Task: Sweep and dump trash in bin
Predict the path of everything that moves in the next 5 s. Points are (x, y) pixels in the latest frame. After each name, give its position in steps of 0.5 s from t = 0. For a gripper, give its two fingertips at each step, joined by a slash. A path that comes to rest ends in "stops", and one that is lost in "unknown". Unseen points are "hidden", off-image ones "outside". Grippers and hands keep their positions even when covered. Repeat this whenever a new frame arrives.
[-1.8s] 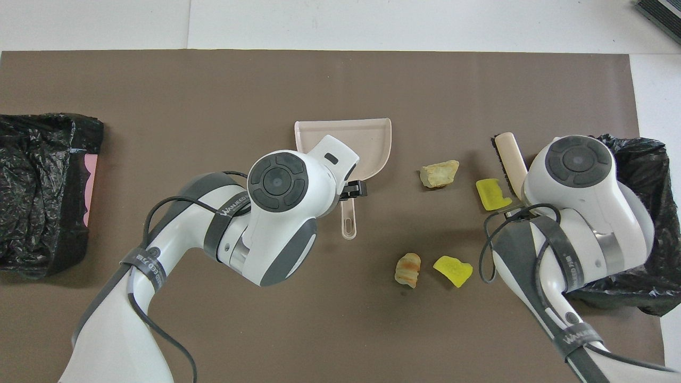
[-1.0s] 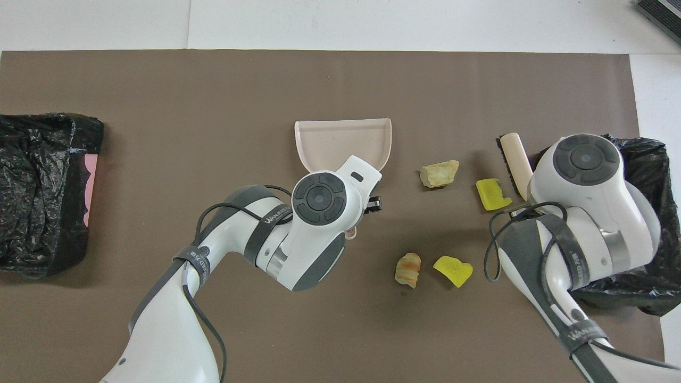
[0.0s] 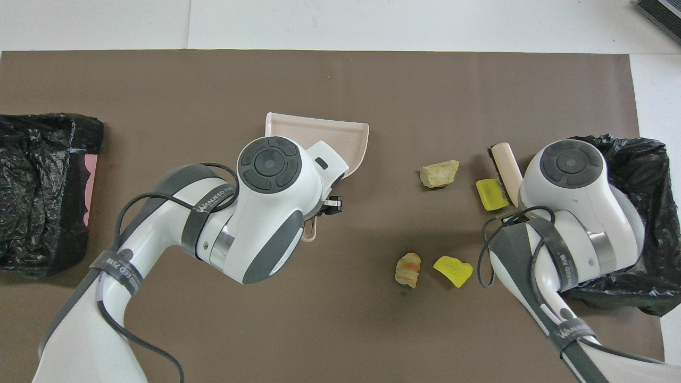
beige dustpan: (316, 155) (280, 159) (264, 214) (280, 233) (289, 234) (297, 236) stops
beige hand brush: (521, 203) (479, 216) (461, 210) (489, 203) (465, 214) (409, 232) (360, 257) (368, 254) hidden hidden (455, 303)
pale bread chunk: (438, 173) (430, 178) (410, 188) (410, 188) (405, 189) (366, 202) (302, 240) (295, 245) stops
yellow sponge piece: (493, 194) (462, 204) (440, 204) (445, 204) (433, 207) (379, 226) (320, 260) stops
robot's left gripper: (317, 210)/(303, 210) (253, 217)/(239, 210) (203, 252)/(196, 239) (218, 265)/(213, 252) (230, 264)/(225, 251) (242, 266)/(236, 254) stops
robot's right gripper: (534, 217)/(523, 220) (493, 228)/(482, 232) (476, 226)/(465, 230) (503, 216)/(492, 218) (475, 223)/(465, 226) (423, 240)/(413, 244) (360, 277)/(350, 281) (392, 271)/(382, 274) (439, 284)/(427, 283) (467, 327)/(456, 323) (455, 320)/(444, 316)

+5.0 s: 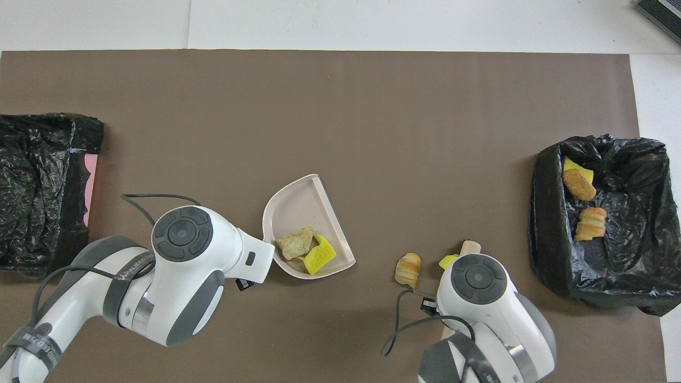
beige dustpan: (297, 234) (297, 234) (297, 234) (297, 234) (297, 234) (297, 234) (297, 234) (296, 233) (295, 232) (289, 228) (257, 206)
beige hand brush: (455, 303) hidden hidden hidden (375, 247) hidden (447, 214) (399, 235) (359, 252) (370, 249) (393, 244)
pale bread chunk: (295, 245) (295, 245) (295, 245) (295, 245) (295, 245) (295, 245) (295, 245) (294, 244) (293, 243) (286, 237) (256, 216)
yellow sponge piece: (318, 255) (318, 255) (318, 255) (318, 255) (318, 255) (318, 255) (318, 255) (317, 255) (316, 254) (309, 248) (282, 224)
yellow sponge piece: (456, 267) (416, 239) (395, 224) (393, 221) (381, 198) (376, 187) (376, 187) (335, 193) (300, 197) (290, 192) (252, 172)
striped croissant piece: (408, 269) hidden hidden hidden (383, 214) (384, 214) (384, 214) (354, 221) (327, 226) (317, 217) (284, 192)
robot's left gripper: (244, 264)/(239, 252) (244, 264)/(239, 252) (244, 264)/(239, 252) (244, 264)/(239, 252) (244, 264)/(238, 252) (244, 264)/(239, 252) (244, 264)/(238, 252) (244, 264)/(239, 253) (245, 264)/(239, 253) (240, 262)/(233, 250) (224, 252)/(215, 242)
robot's right gripper: (458, 321)/(447, 318) (421, 297)/(410, 294) (415, 284)/(404, 281) (386, 325)/(376, 319) (374, 276)/(364, 272) (403, 255)/(392, 252) (463, 228)/(452, 230) (418, 245)/(409, 249) (360, 272)/(351, 275) (381, 259)/(371, 262) (402, 267)/(391, 269)

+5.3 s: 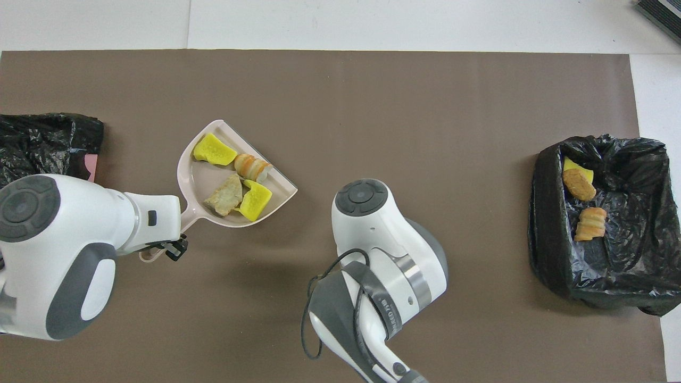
beige dustpan: (223, 185) (137, 176) (21, 177) (2, 169) (4, 191) (3, 190) hidden hidden (2, 152) (11, 161) (41, 180)
pale bread chunk: (225, 196) (142, 188) (18, 193) hidden hidden hidden (13, 206) (15, 207) (15, 207) hidden hidden
yellow sponge piece: (254, 200) (174, 192) (52, 190) (1, 175) (5, 199) (18, 210) (34, 214) stops
yellow sponge piece: (214, 150) (130, 140) (4, 147) hidden hidden hidden (10, 172) (3, 185) (3, 185) hidden hidden
striped croissant piece: (251, 167) (172, 158) (46, 155) hidden (10, 160) (48, 152) (49, 145) (49, 145) (49, 145) (49, 145) hidden
robot's left gripper: (180, 237)/(169, 228) (88, 235)/(76, 225) outside outside outside outside outside outside outside outside outside
robot's right gripper: (378, 302)/(367, 304) (342, 337)/(331, 338) (343, 338)/(323, 339) (362, 309)/(319, 310) (417, 238)/(371, 243) (510, 179)/(460, 181) (586, 164)/(535, 165) (633, 157)/(579, 159) (666, 184)/(606, 181) (661, 195)/(603, 192) (665, 198)/(607, 193)

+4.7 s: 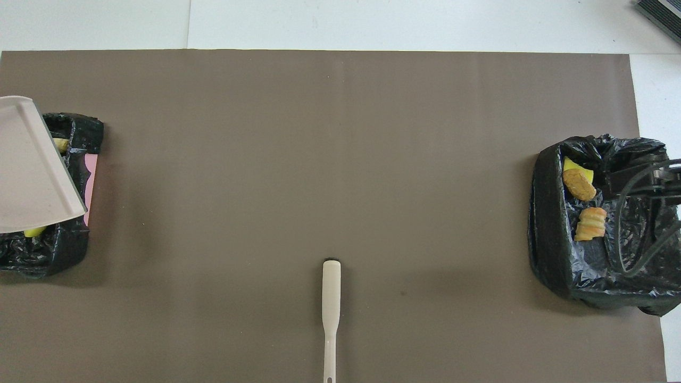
beige dustpan: (15, 170) (63, 188) (163, 176) (261, 157) (324, 147) (348, 149) (349, 155) stops
robot's left gripper: outside outside (136, 242)/(120, 235) (251, 227)/(235, 223) (322, 207)/(309, 205) (347, 206)/(333, 205) (350, 209)/(337, 209) (360, 209)/(328, 210) (330, 199)/(290, 206) (269, 194)/(225, 200) (188, 191)/(142, 193)

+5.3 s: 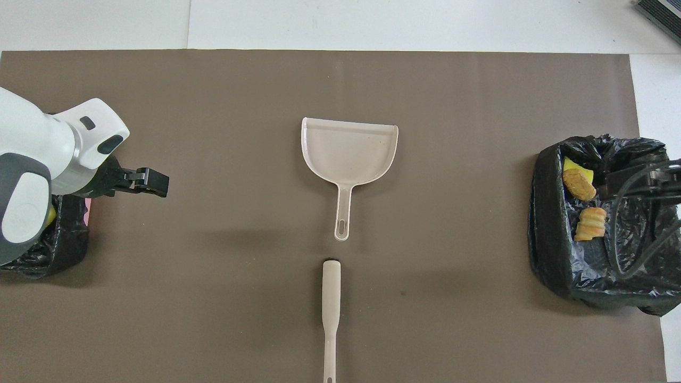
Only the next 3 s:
robot's left gripper: (161, 190)/(113, 190) (101, 185)/(45, 182) (65, 177)/(1, 173) (38, 183)/outside (48, 187)/outside stops

